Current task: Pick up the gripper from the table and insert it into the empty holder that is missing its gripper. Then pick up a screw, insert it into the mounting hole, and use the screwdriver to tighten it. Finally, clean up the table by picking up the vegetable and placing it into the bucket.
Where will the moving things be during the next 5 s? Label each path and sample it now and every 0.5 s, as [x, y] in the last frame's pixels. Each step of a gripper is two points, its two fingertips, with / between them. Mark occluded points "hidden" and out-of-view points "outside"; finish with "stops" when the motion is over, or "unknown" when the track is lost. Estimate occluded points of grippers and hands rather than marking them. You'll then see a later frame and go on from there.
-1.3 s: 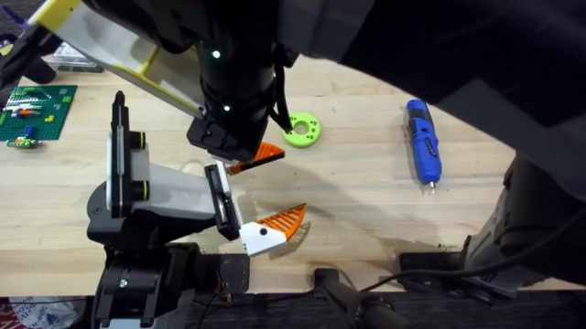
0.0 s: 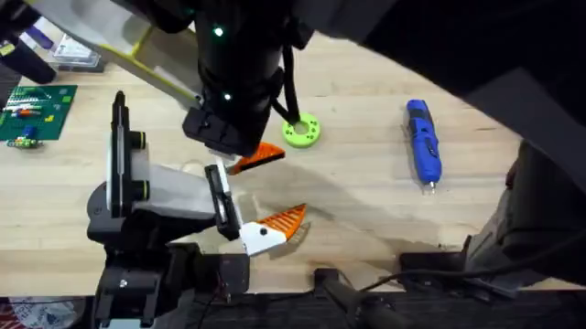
right gripper: [230, 161]/[239, 143] [232, 161]/[241, 143] [233, 161]/[242, 143] [232, 161]/[241, 143] [232, 161]/[241, 144] [232, 162]/[241, 145] [232, 163]/[241, 145] [231, 164]/[243, 143] [230, 169]/[246, 138] [228, 174]/[251, 133] [226, 180]/[256, 127]

